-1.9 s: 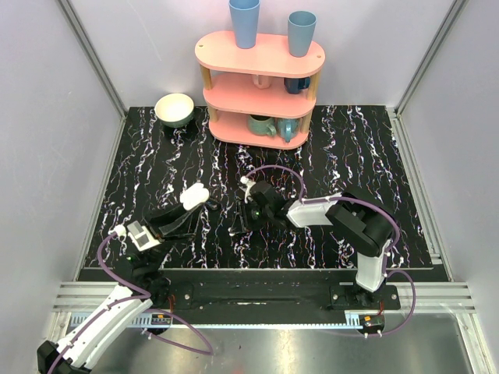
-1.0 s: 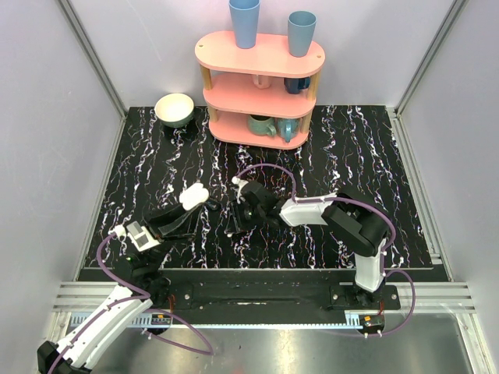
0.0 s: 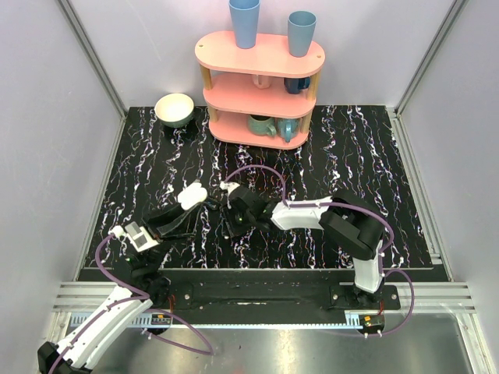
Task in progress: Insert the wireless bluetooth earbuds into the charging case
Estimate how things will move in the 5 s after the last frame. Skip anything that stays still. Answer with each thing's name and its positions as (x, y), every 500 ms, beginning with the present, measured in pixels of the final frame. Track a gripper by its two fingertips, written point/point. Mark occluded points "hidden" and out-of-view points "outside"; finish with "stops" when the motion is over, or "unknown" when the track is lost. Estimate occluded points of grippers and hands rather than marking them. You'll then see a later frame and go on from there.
white earbud: (227, 237) (226, 238) (228, 237) (232, 235) (235, 233) (236, 230) hidden hidden hidden hidden hidden
right gripper: (225, 233)/(231, 237) (225, 234)/(231, 238) (227, 233)/(233, 237) (231, 231)/(237, 237) (234, 230)/(240, 235) (236, 227)/(241, 233) (239, 229)/(243, 234) (240, 232)/(243, 236) (239, 233)/(242, 237) (239, 233)/(243, 237) (244, 230)/(248, 234)

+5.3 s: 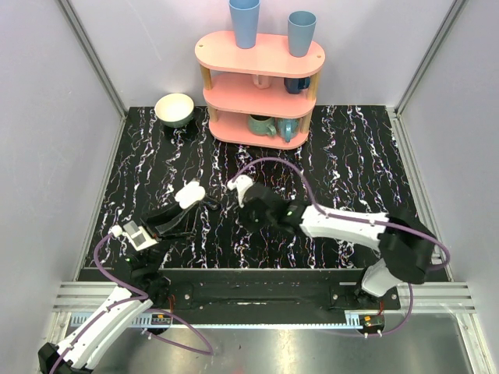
white charging case: (190, 195) (201, 200) (223, 212) (231, 223) (234, 228) (234, 228) (234, 228) (233, 227) (232, 225) (231, 221) (225, 214)
white earbud: hidden (249, 217) (255, 219) (254, 222) (249, 230) (246, 229) (243, 228) (240, 227) (238, 225) hidden hidden
left gripper: (189, 196)/(199, 203) (200, 201)/(209, 208) (221, 213)/(228, 222) (230, 222)/(236, 232) (232, 227)/(238, 237) (232, 228)/(238, 238) (232, 228)/(238, 238) (231, 227)/(237, 237) (230, 224)/(236, 235) (229, 220)/(235, 230) (224, 214)/(230, 223)
right gripper: (246, 228)/(250, 231) (250, 215)/(251, 219) (256, 217)/(257, 221) (256, 220)/(256, 224) (250, 228)/(251, 231) (246, 227)/(248, 231) (243, 226)/(244, 230) (240, 226)/(242, 230) (239, 224)/(241, 229) (242, 218)/(245, 228) (243, 206)/(255, 220)

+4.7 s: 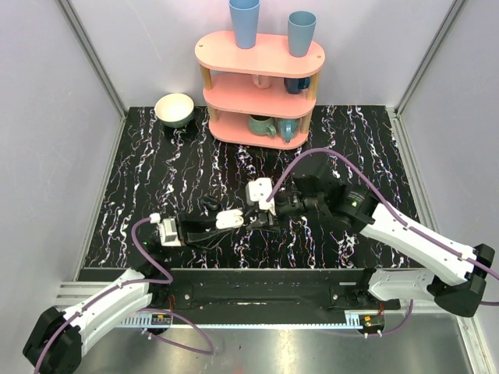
white charging case: (230, 219) (222, 211) (219, 207) (217, 205) (216, 204) (216, 204) (214, 203) (216, 204) (225, 212) (228, 214) (229, 213)
left gripper: (228, 219)/(235, 228) (221, 212)/(228, 221) (218, 208)/(225, 216) (217, 206)/(224, 214) (216, 205)/(223, 214) (215, 205)/(223, 213) (214, 204)/(222, 212) (215, 205)/(223, 212) (224, 212)/(231, 221) (227, 214)/(233, 223) (228, 213)/(234, 222)
right gripper: (243, 215)/(247, 228) (242, 201)/(259, 216) (235, 192)/(258, 209) (229, 196)/(253, 213) (226, 197)/(250, 214) (225, 198)/(249, 215) (232, 195)/(254, 213) (251, 174)/(262, 197) (244, 166)/(259, 186) (231, 185)/(250, 198) (229, 195)/(249, 205)

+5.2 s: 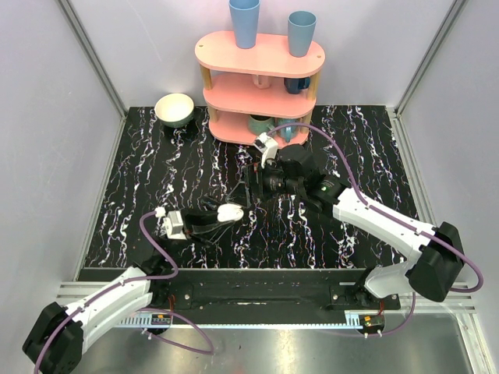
white charging case: (230, 213) (225, 208) (219, 201) (224, 202) (236, 206) (230, 203) (225, 201) (226, 204) (227, 205) (237, 205) (257, 211)
left gripper: (228, 213)/(235, 221) (224, 207)/(231, 215) (218, 201)/(225, 208) (222, 200)/(228, 208) (232, 202)/(236, 211) (228, 200)/(234, 209) (225, 199)/(232, 207) (225, 200)/(232, 209) (226, 201)/(232, 209) (235, 202)/(241, 210) (254, 205)/(259, 214)
right gripper: (228, 198)/(248, 208) (229, 198)/(250, 208) (240, 195)/(264, 210) (238, 194)/(254, 211) (226, 202)/(234, 218) (226, 194)/(236, 211) (226, 188)/(240, 206) (228, 193)/(242, 211) (230, 194)/(244, 212) (244, 190)/(257, 208) (260, 186)/(271, 205)

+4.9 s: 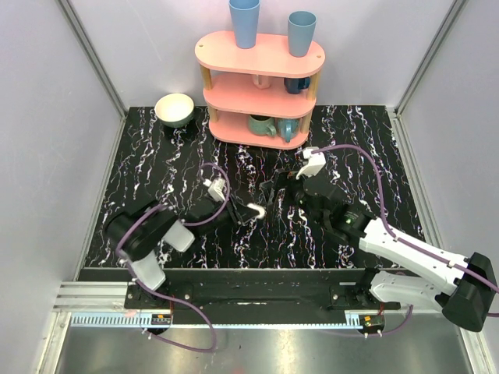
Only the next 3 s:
left gripper: (254, 205)/(259, 214) (256, 206)/(260, 215) (260, 206)/(257, 217) (258, 201)/(249, 216) (241, 196)/(233, 214) (206, 189)/(204, 212) (185, 180)/(189, 199)
right gripper: (260, 185)/(271, 205) (260, 186)/(271, 206) (263, 187)/(274, 206) (263, 187)/(274, 206) (273, 190)/(279, 208) (303, 181)/(306, 195) (331, 174)/(335, 187)

